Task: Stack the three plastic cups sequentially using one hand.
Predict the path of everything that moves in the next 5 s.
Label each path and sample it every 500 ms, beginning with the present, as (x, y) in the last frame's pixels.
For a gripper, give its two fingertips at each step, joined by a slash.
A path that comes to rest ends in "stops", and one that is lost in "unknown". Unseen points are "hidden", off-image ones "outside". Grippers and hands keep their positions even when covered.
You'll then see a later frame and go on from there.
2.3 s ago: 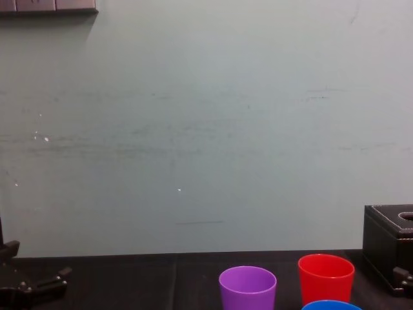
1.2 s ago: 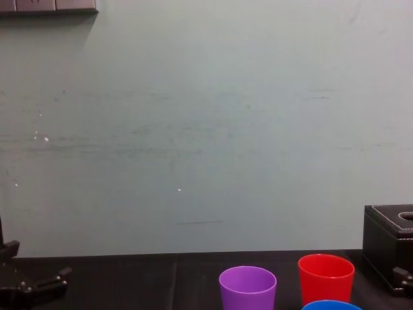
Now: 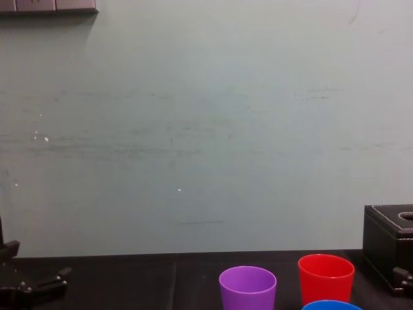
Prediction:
right gripper: (396, 275)/(412, 249) (396, 275)/(412, 249) (396, 275)/(412, 249) outside outside outside outside outside outside (311, 309)/(361, 309) (309, 309)/(360, 308)

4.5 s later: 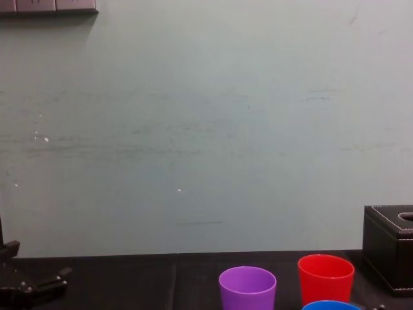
blue plastic cup: (332, 307) (333, 305) (334, 304) (336, 292) (338, 259) (338, 221) (334, 217) (332, 227) (331, 236) (332, 250) (330, 261)
right gripper: (311, 309)/(361, 309) (309, 309)/(360, 308) (306, 309)/(358, 307) (305, 294)/(359, 282) (308, 249)/(363, 229) (309, 206)/(360, 192) (306, 203)/(354, 190) (305, 213)/(352, 200) (304, 223)/(350, 210) (305, 238)/(351, 225) (303, 250)/(348, 236)

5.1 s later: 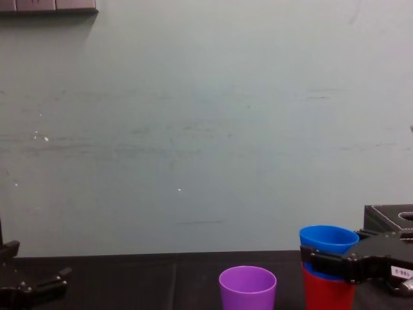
blue plastic cup: (329, 263) (329, 266) (328, 273) (329, 282) stops
right gripper: (302, 253)/(347, 238) (300, 255)/(345, 238) (299, 257)/(343, 237) (300, 252)/(344, 230) (307, 249)/(352, 225) (299, 309)/(345, 278) (270, 309)/(315, 304) (246, 309)/(295, 299) (232, 309)/(283, 288) (221, 309)/(272, 285) (219, 304)/(266, 278)

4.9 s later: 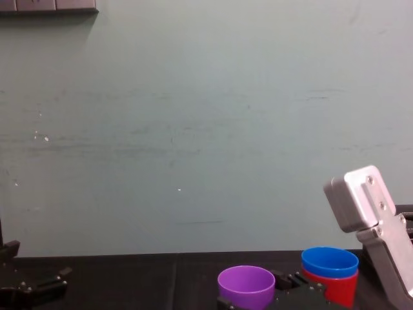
purple plastic cup: (247, 292) (247, 292) (248, 292) (248, 292) (248, 292) (247, 292) (250, 289) (254, 282) (256, 258) (281, 229) (313, 198)
right gripper: (219, 304)/(266, 278) (220, 304)/(267, 278) (220, 304)/(267, 278) (220, 304)/(267, 278) (221, 304)/(267, 279) (224, 302)/(264, 280) (229, 295)/(267, 276) (232, 276)/(273, 258) (234, 246)/(276, 229) (260, 215)/(303, 200) (293, 183)/(335, 170)

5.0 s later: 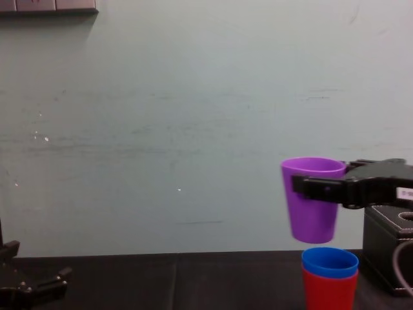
purple plastic cup: (313, 198) (340, 208) (335, 221) (332, 237) (331, 251) (332, 259) (332, 266) (332, 274) stops
right gripper: (293, 183)/(335, 170) (321, 192)/(359, 181) (316, 206)/(354, 195) (313, 222)/(351, 211) (313, 238)/(350, 226) (313, 248)/(350, 234) (311, 252)/(351, 237) (309, 252)/(354, 234) (319, 243)/(365, 225) (363, 286)/(409, 260) outside

